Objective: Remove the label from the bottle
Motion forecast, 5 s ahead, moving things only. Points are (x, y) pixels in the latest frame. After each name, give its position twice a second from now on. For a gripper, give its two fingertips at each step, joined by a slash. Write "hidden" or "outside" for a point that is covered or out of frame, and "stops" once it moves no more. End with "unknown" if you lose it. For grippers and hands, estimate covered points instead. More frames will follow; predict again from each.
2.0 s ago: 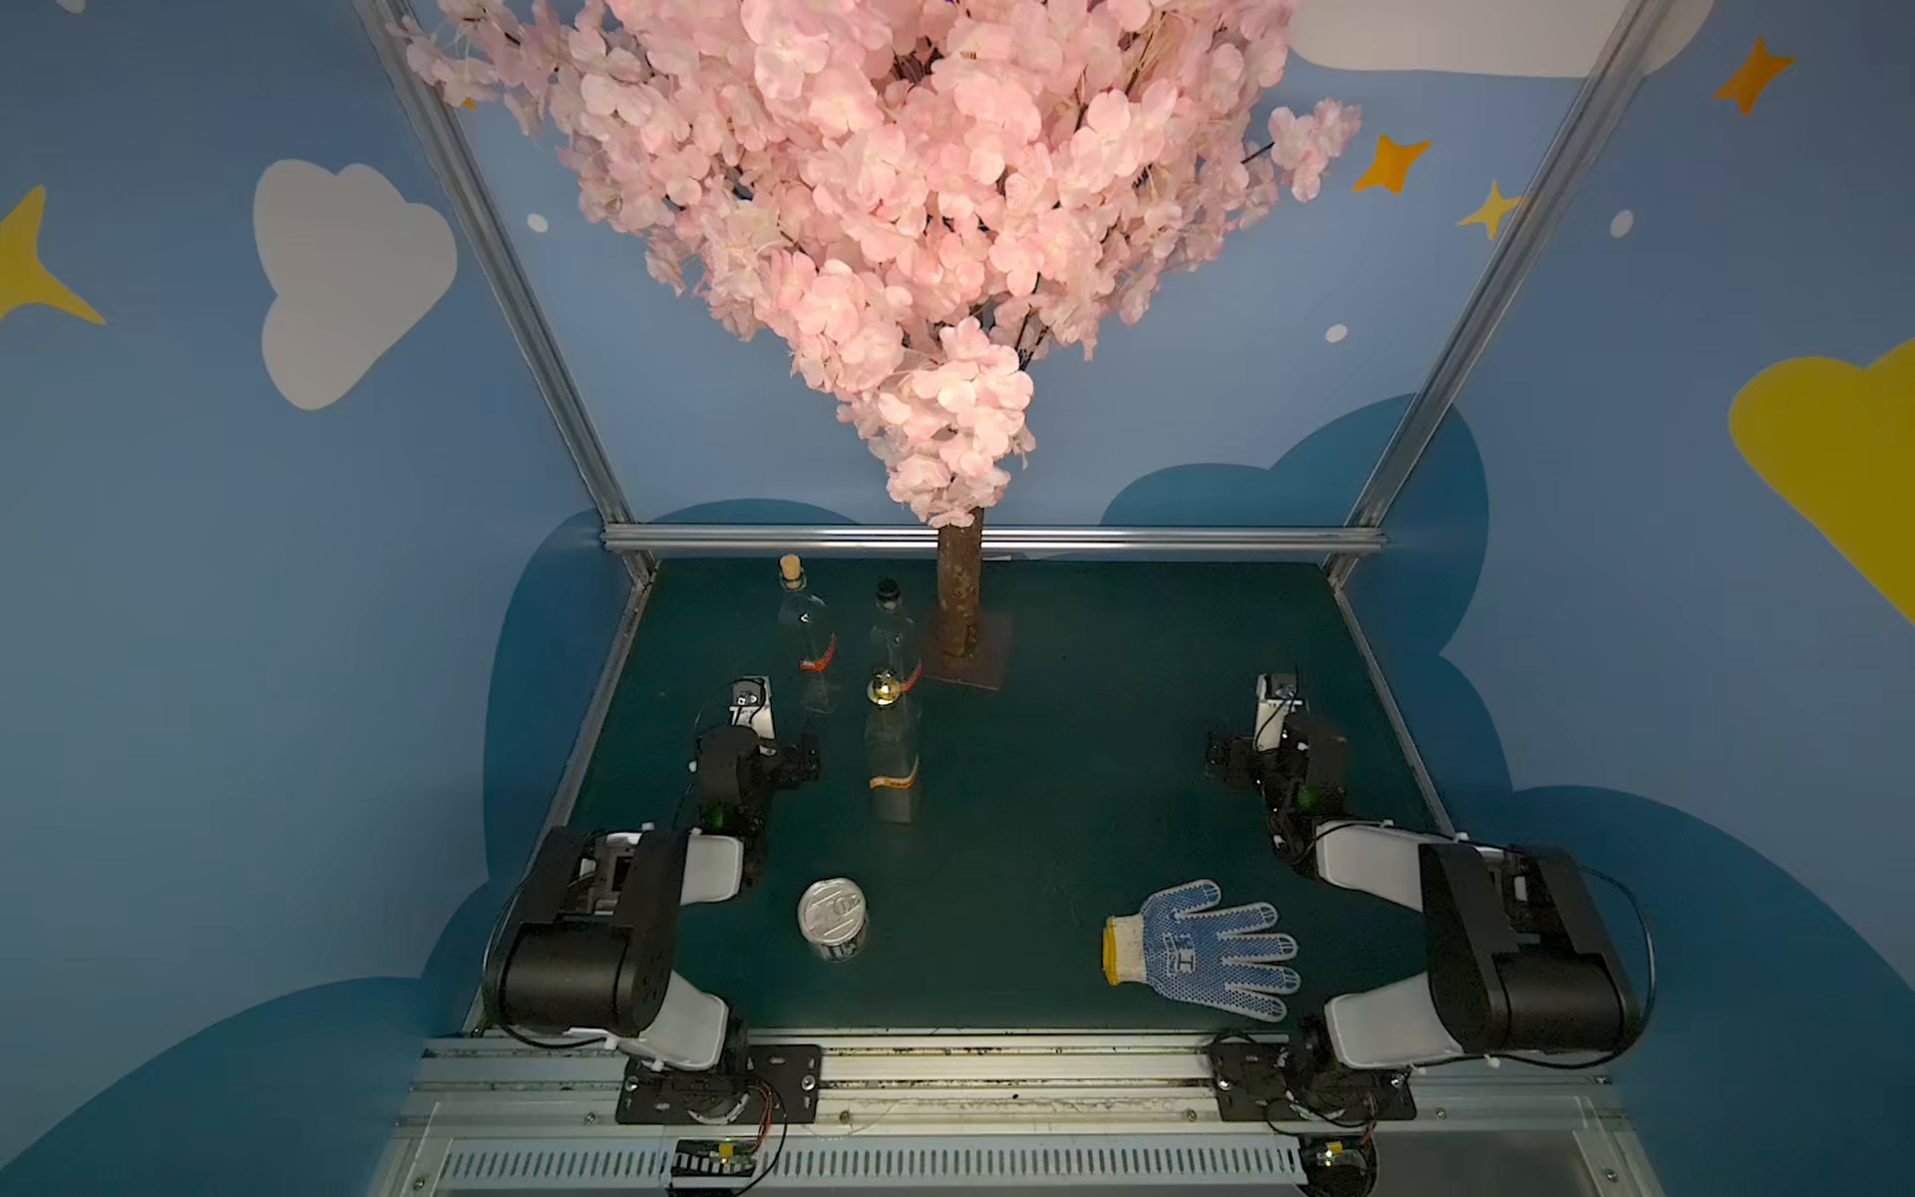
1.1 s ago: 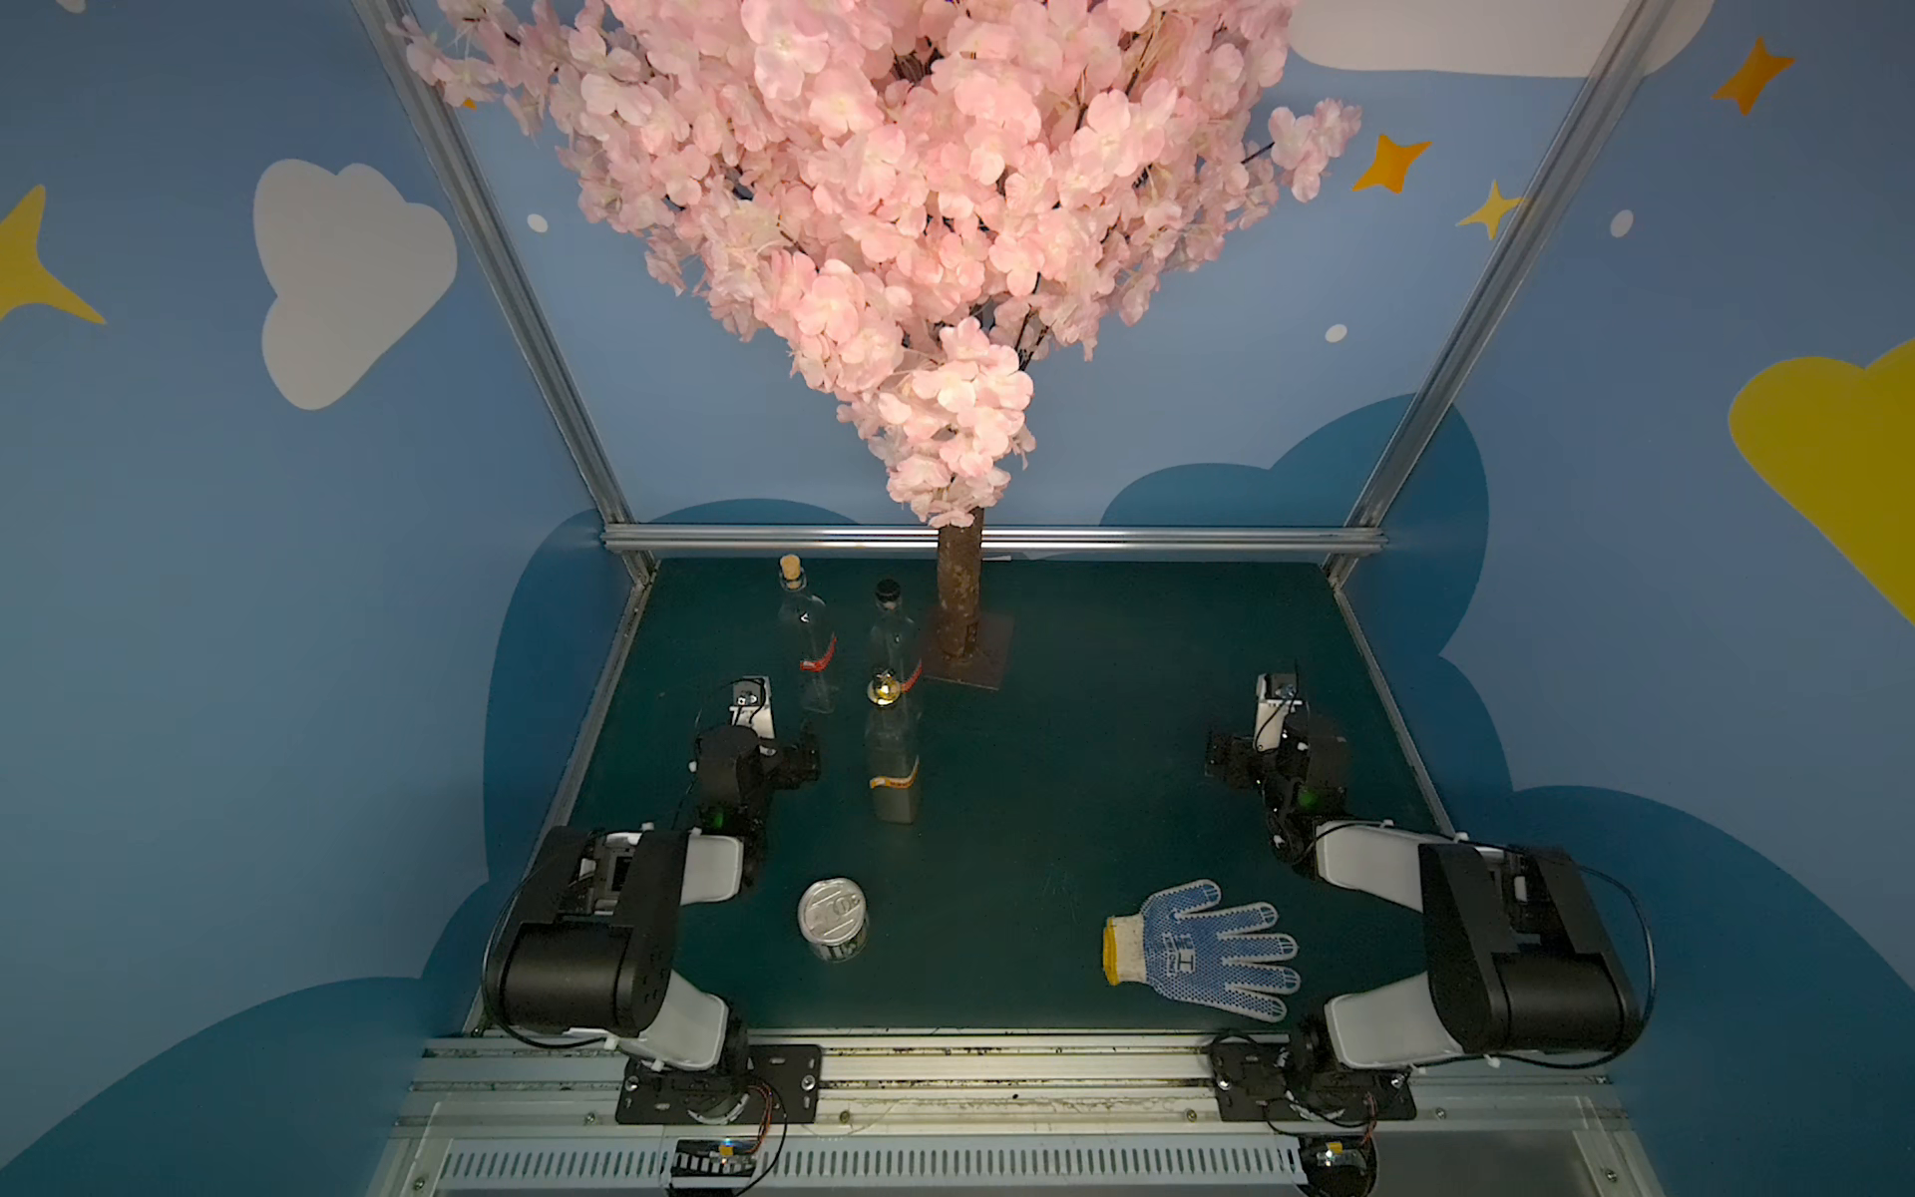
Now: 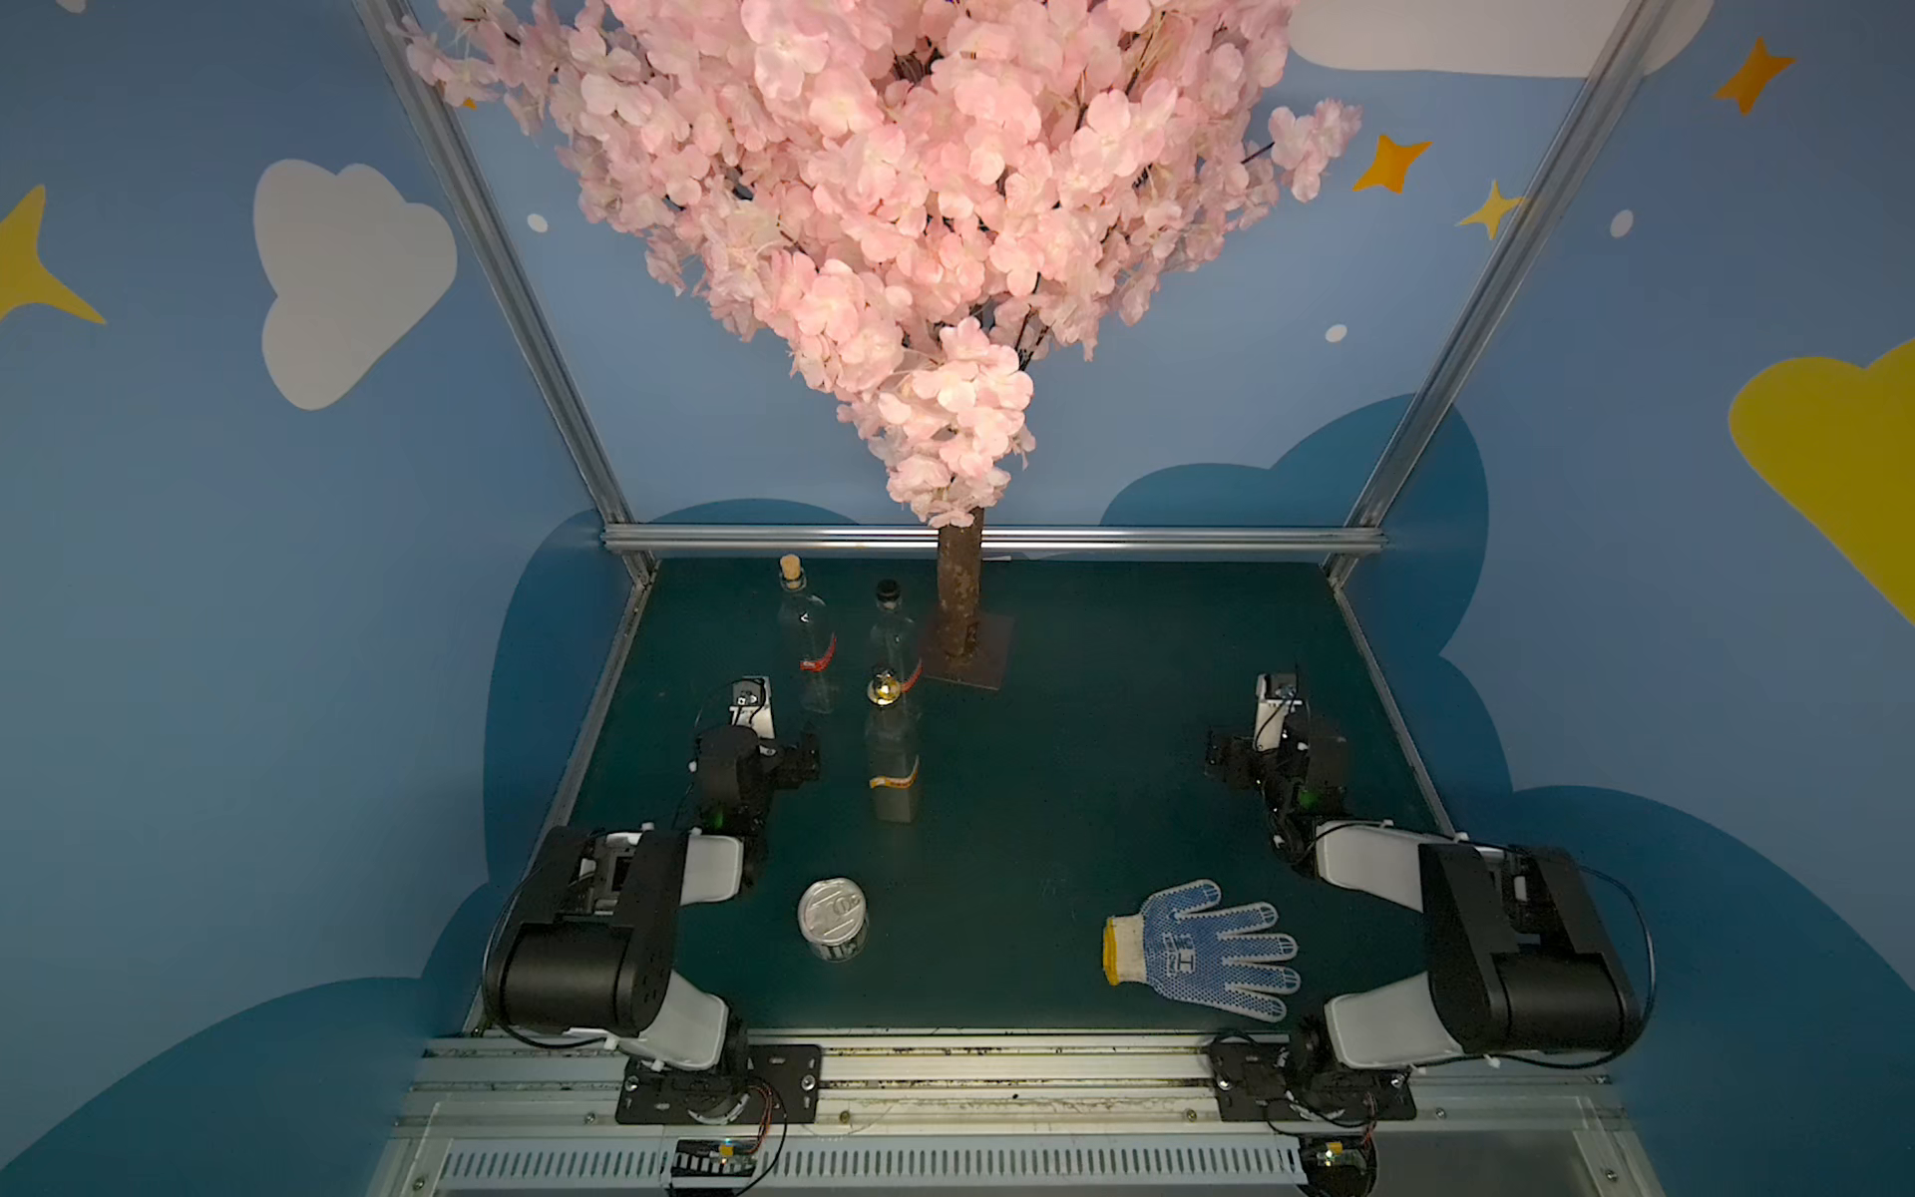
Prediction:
left gripper: (817, 739)/(814, 772) (817, 739)/(814, 772) (817, 739)/(814, 772) (817, 739)/(814, 772) (812, 733)/(809, 767) (808, 726)/(805, 762) (809, 713)/(809, 753) (829, 727)/(826, 772) (870, 720)/(865, 765) (904, 711)/(897, 755) (909, 701)/(892, 740)
right gripper: (1209, 739)/(1215, 772) (1209, 739)/(1215, 772) (1209, 739)/(1215, 772) (1209, 738)/(1215, 771) (1215, 726)/(1216, 759) (1223, 712)/(1219, 746) (1253, 671)/(1236, 712) (1205, 685)/(1202, 716) (1186, 689)/(1185, 721) (1172, 691)/(1172, 724) (1164, 688)/(1167, 721)

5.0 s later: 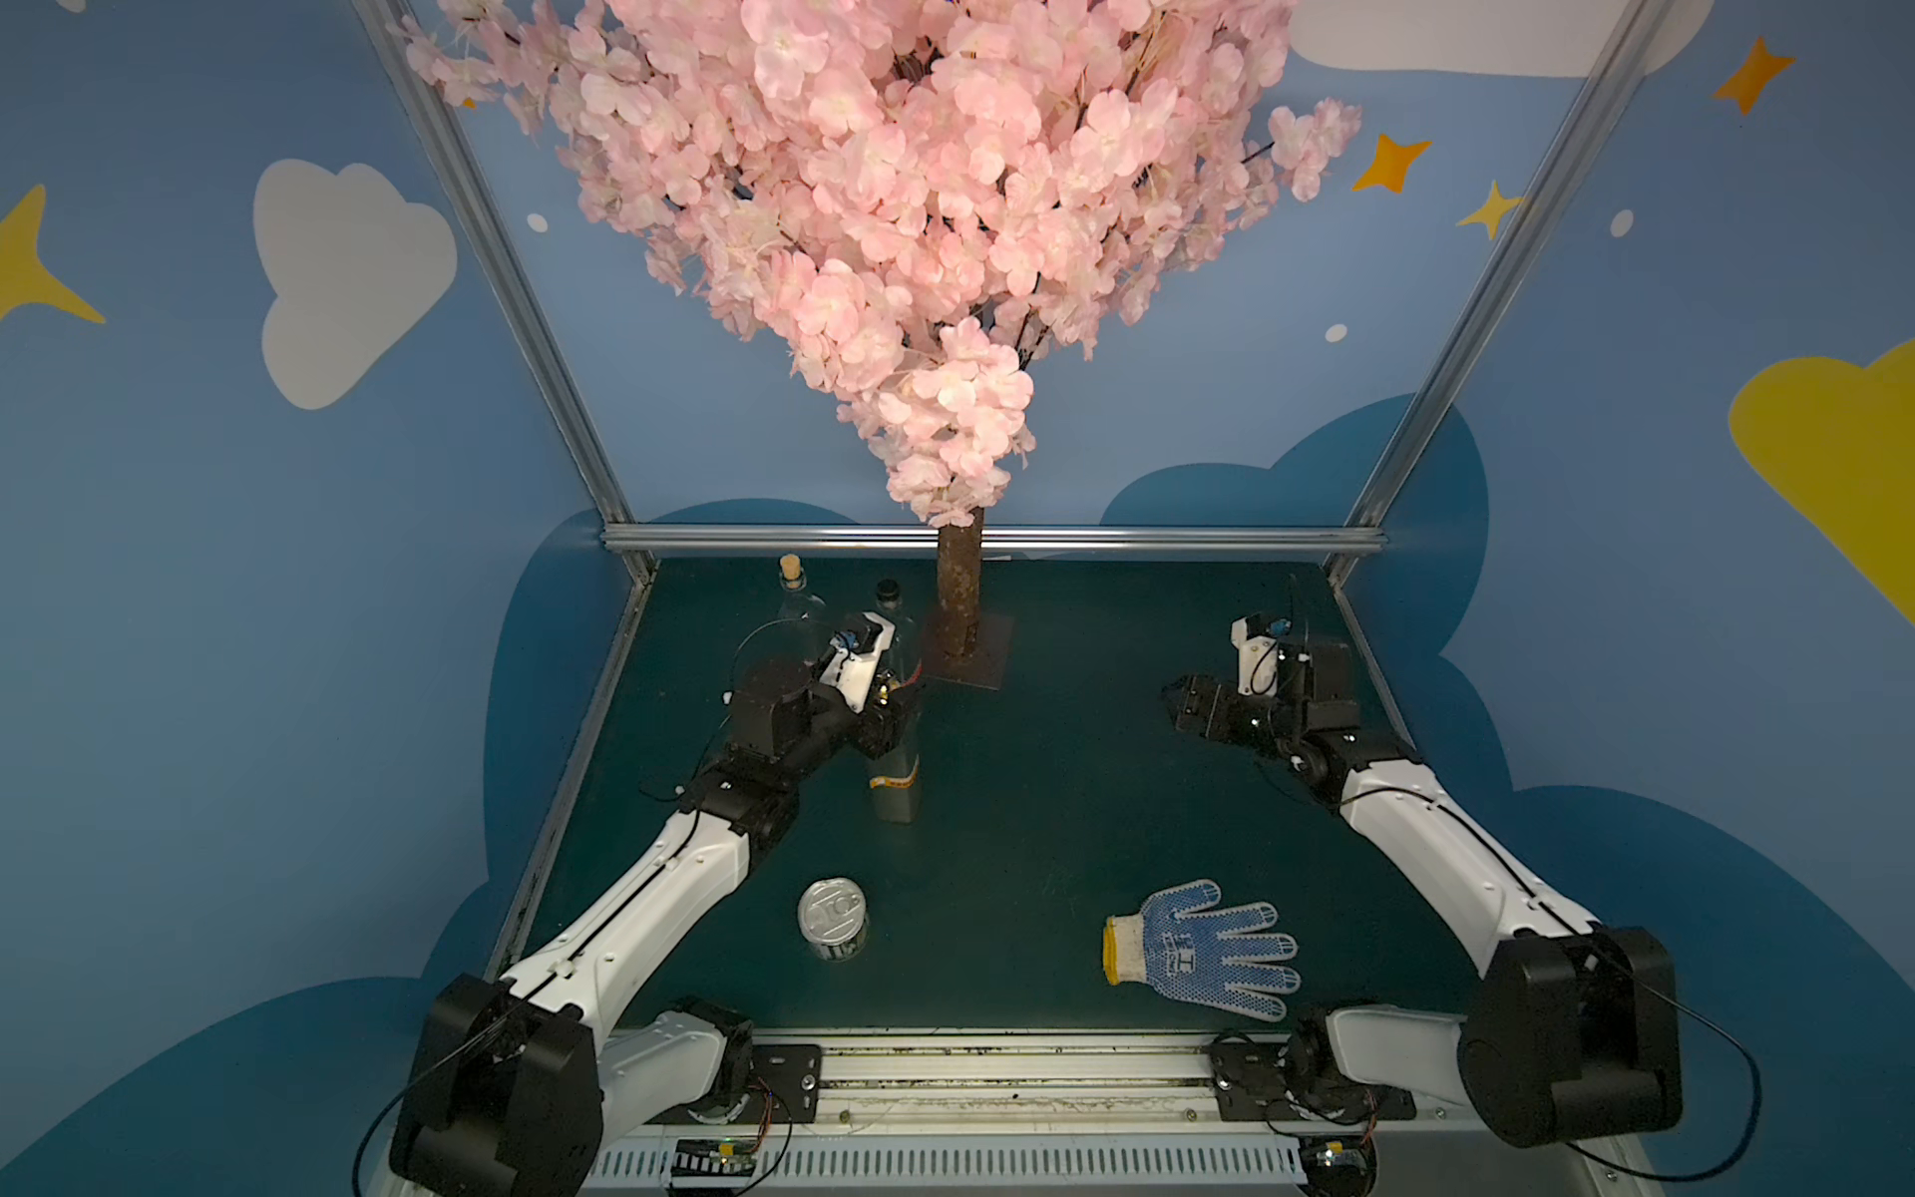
clear glass bottle with gold cap: (892, 754) (892, 751) (934, 762) (998, 752) (1025, 737) stops
orange sticker label: (892, 781) (889, 775) (933, 786) (1001, 773) (1031, 753) (1032, 748) (1033, 748) (1040, 748) (1049, 748) stops
left gripper: (910, 700)/(892, 739) (912, 695)/(894, 719) (946, 708)/(934, 729) (1007, 687)/(998, 708) (1017, 663)/(1011, 681) (1012, 656)/(1006, 674) (1008, 655)/(1002, 673) (1010, 655)/(1003, 674) (1021, 656)/(1009, 677) stops
right gripper: (1164, 688)/(1167, 721) (1153, 691)/(1161, 724) (1124, 700)/(1133, 730) (1086, 739)/(1100, 772) (1038, 804)/(1065, 839) (1030, 800)/(1051, 836) (1024, 782)/(1039, 815) (1030, 775)/(1045, 809) (1036, 777)/(1054, 814) stops

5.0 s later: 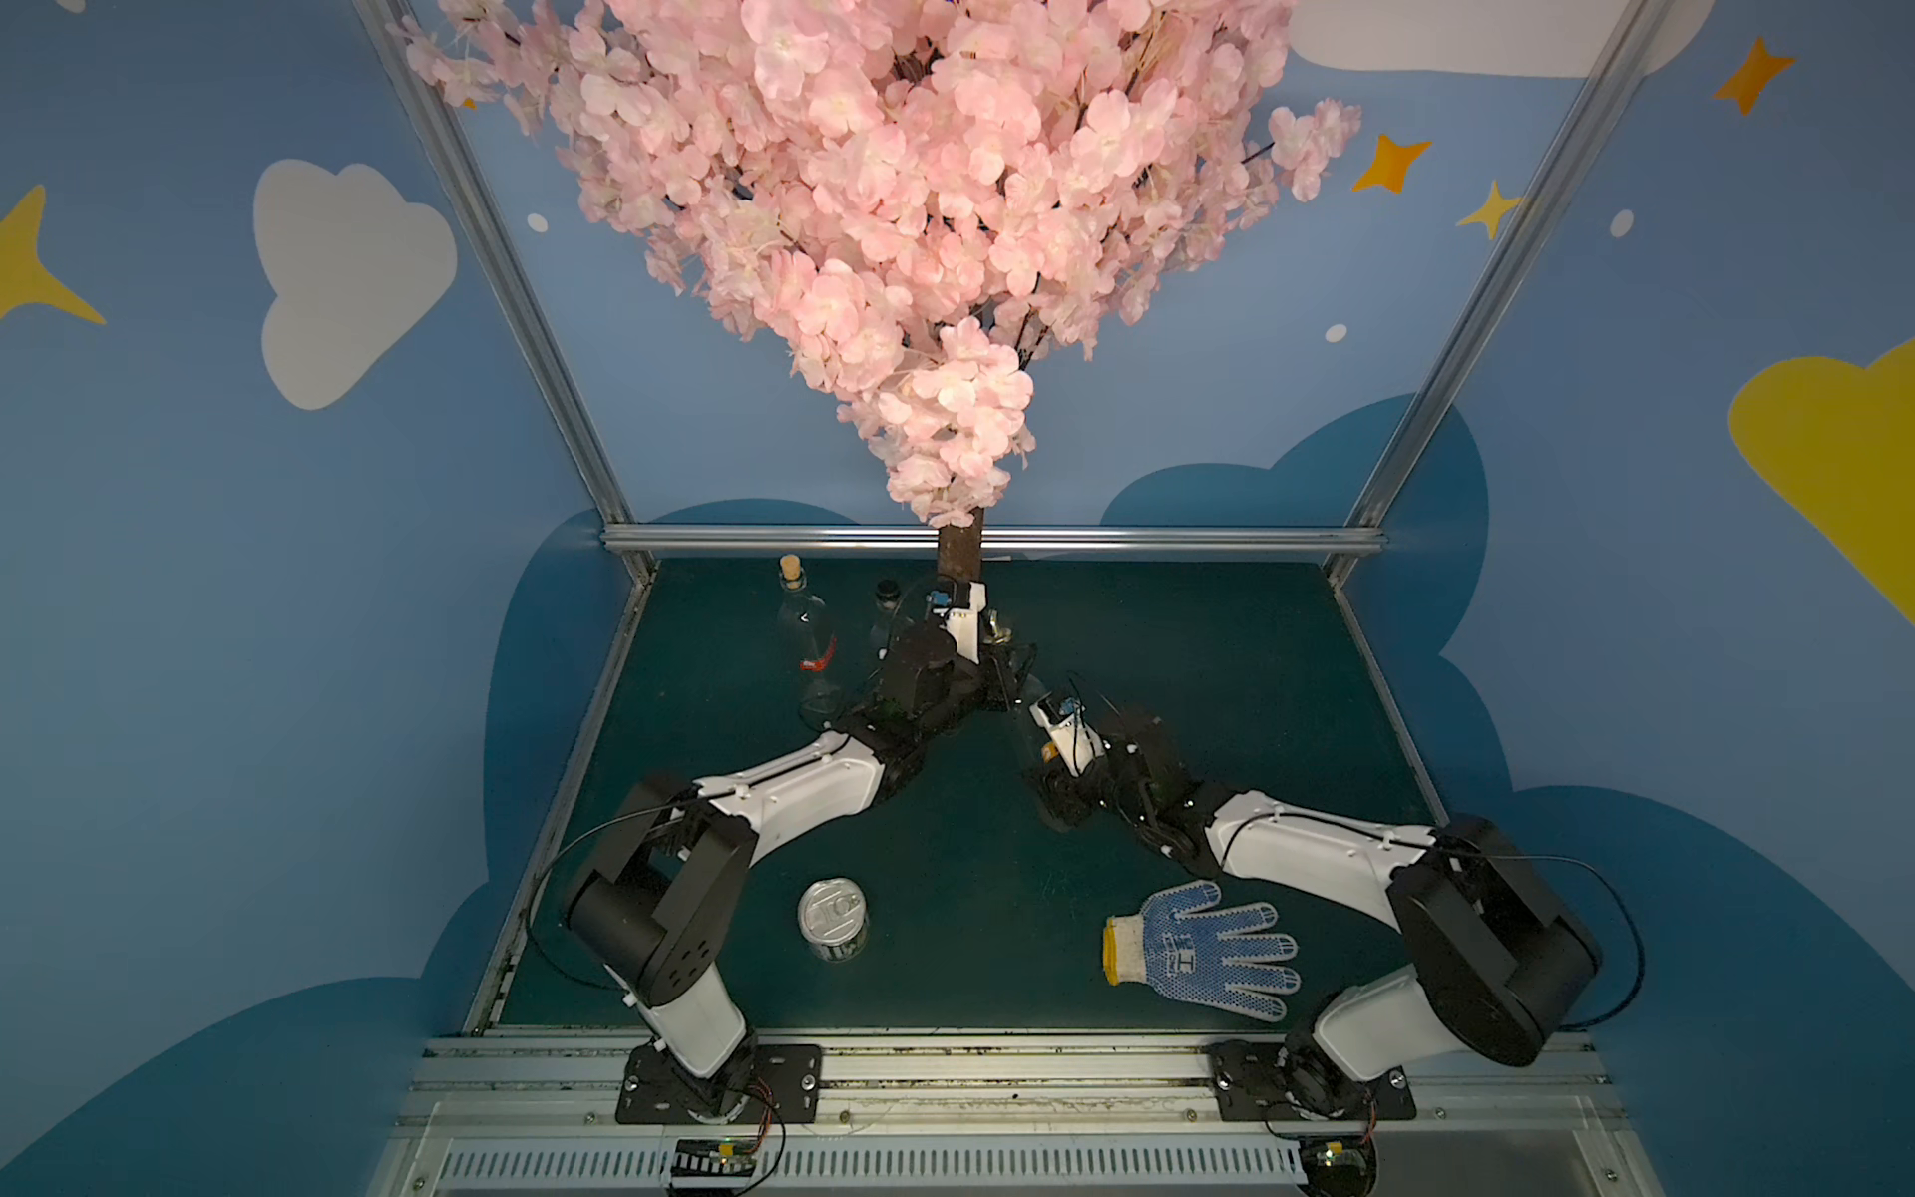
right gripper: (1041, 772)/(1062, 814) (1047, 775)/(1070, 816) (1088, 766)/(1099, 805) (1091, 767)/(1102, 807) (1084, 769)/(1106, 814) (1053, 775)/(1083, 820) (1043, 774)/(1069, 819) (1033, 772)/(1055, 817) stops

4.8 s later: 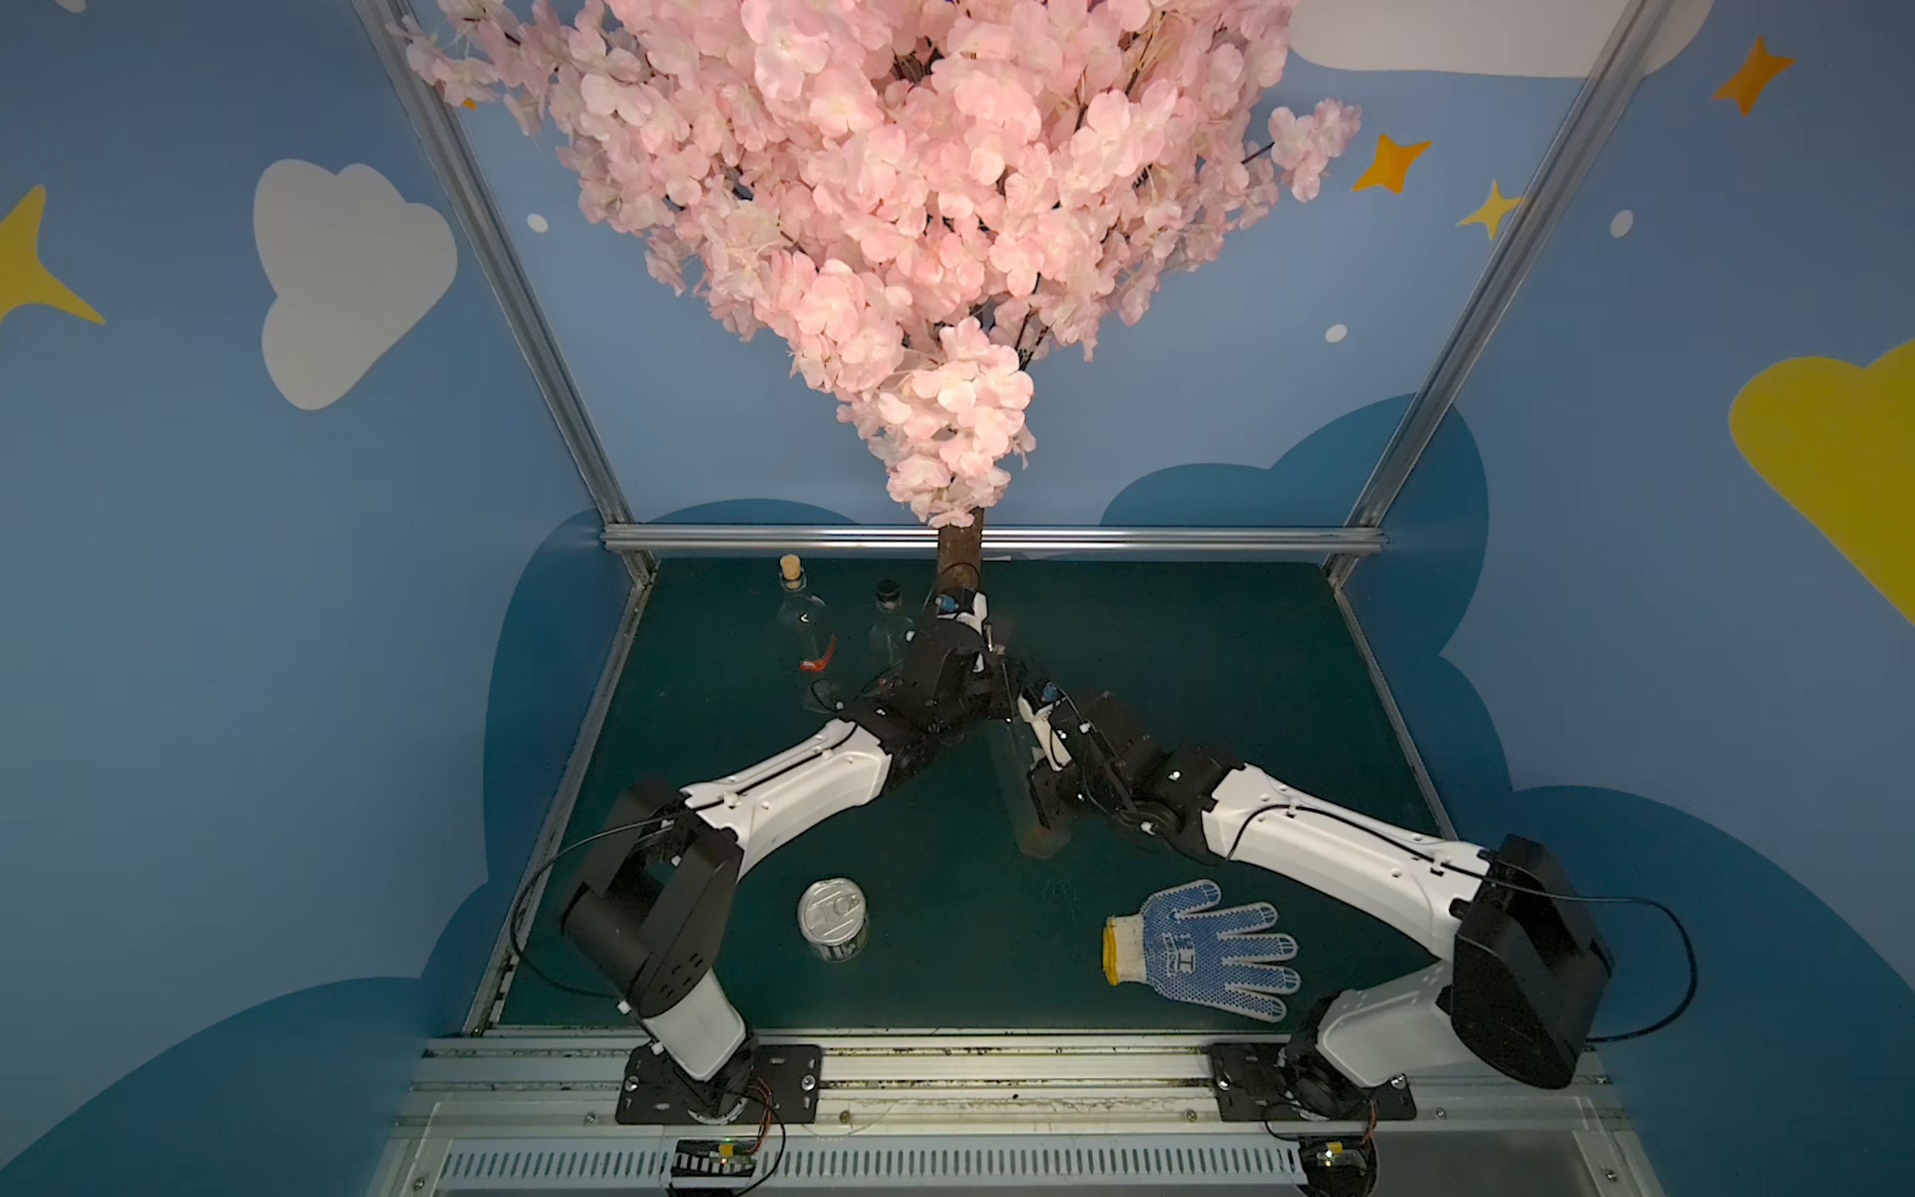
right gripper: (1029, 772)/(1044, 817) (1029, 772)/(1047, 817) (1033, 770)/(1049, 813) (1037, 767)/(1052, 811) (1042, 764)/(1055, 809) (1055, 763)/(1067, 804) (1066, 761)/(1078, 800) stops

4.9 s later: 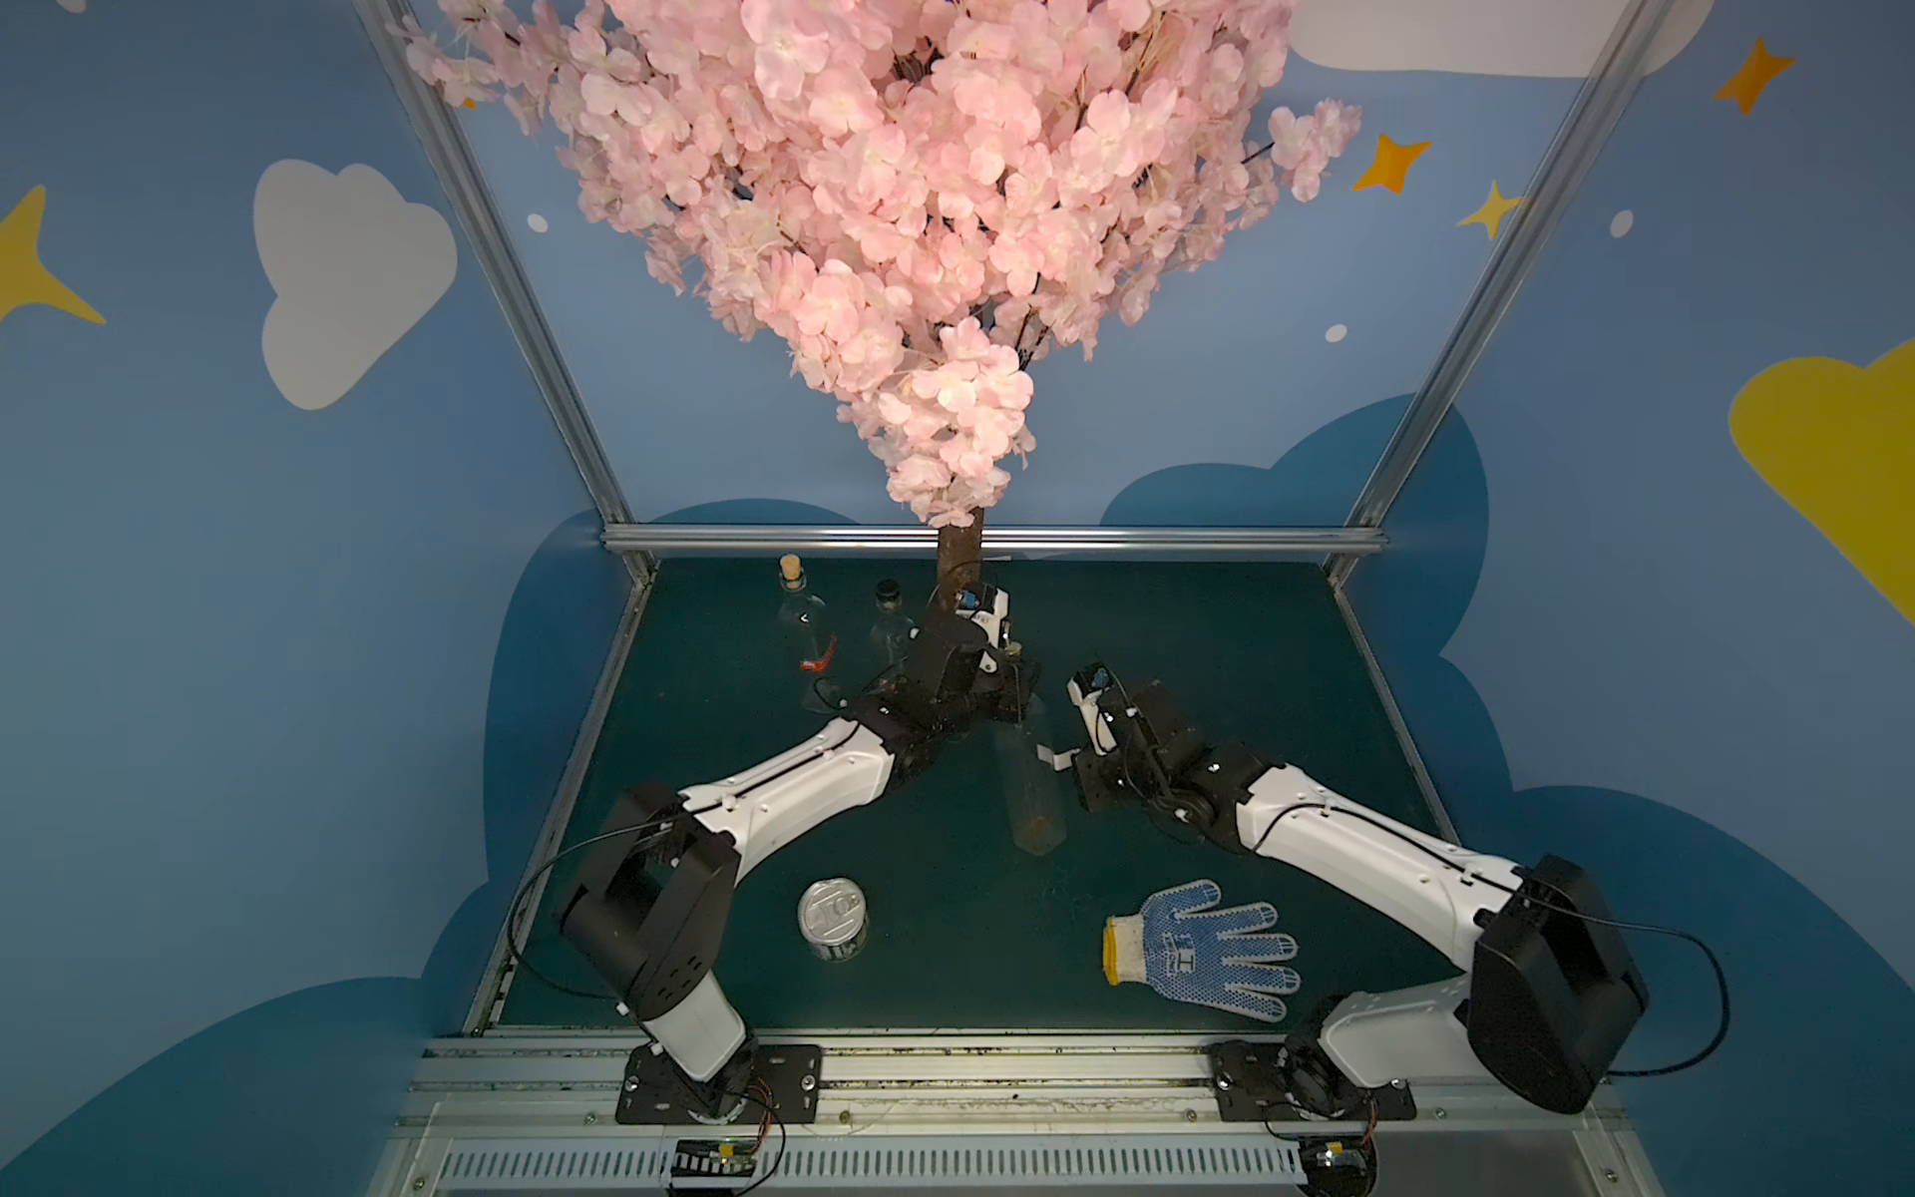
left gripper: (1026, 682)/(1014, 700) (1024, 686)/(1012, 704) (1027, 692)/(1013, 710) (1029, 697)/(1014, 715) (1031, 700)/(1016, 719) (1032, 702)/(1017, 723) (1034, 706)/(1019, 727) (1036, 710)/(1020, 731) stops

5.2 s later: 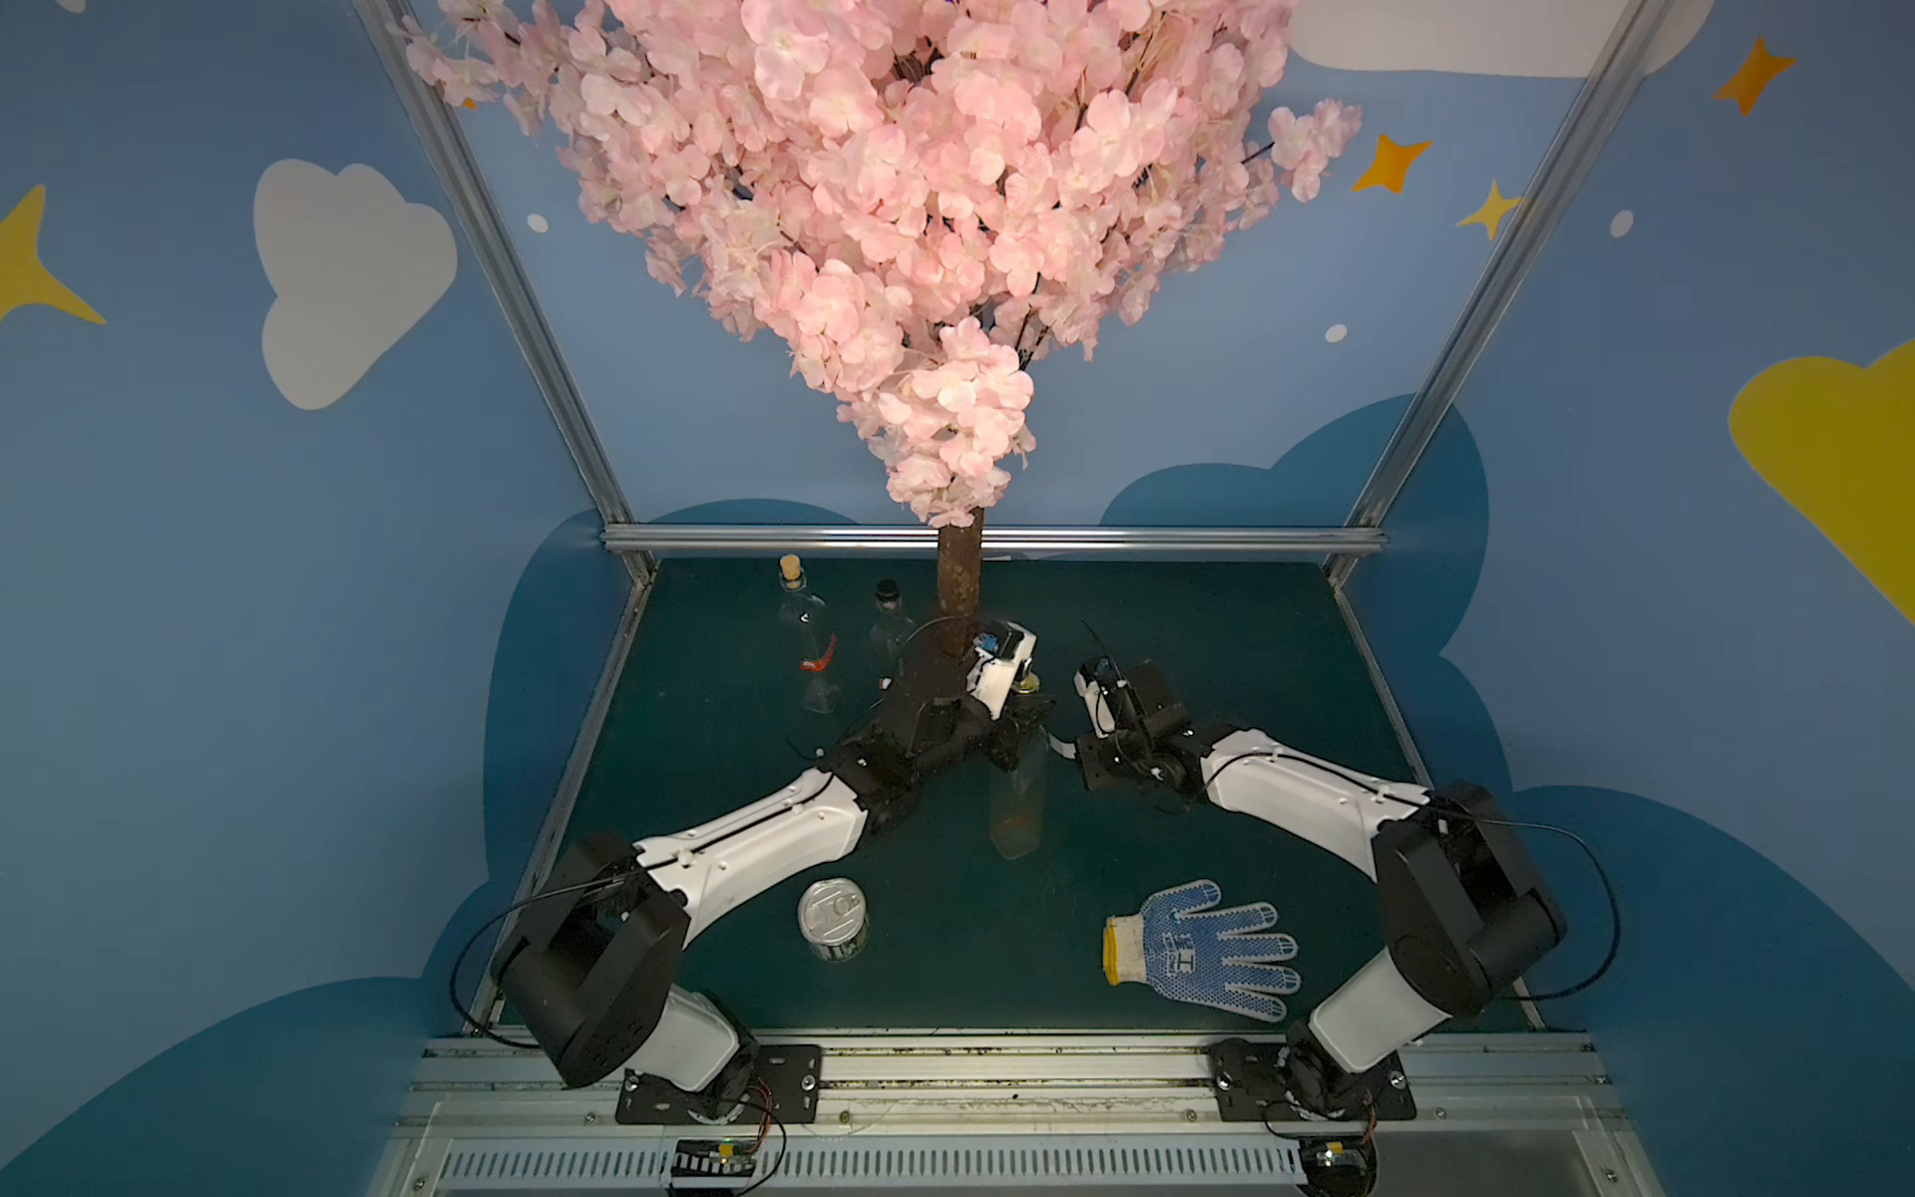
clear glass bottle with gold cap: (1020, 775) (1017, 739) (1014, 721) (1014, 711) (1026, 693) (1039, 667) stops
orange sticker label: (1065, 748) (1056, 757) (1053, 769) (1055, 782) stops
left gripper: (1038, 718)/(1020, 739) (1035, 688)/(1017, 709) (1035, 676)/(1017, 697) (1035, 670)/(1019, 691) (1046, 656)/(1032, 677) (1062, 628)/(1047, 649) (1065, 620)/(1048, 641) (1065, 617)/(1049, 640) (1066, 612)/(1062, 645) stops

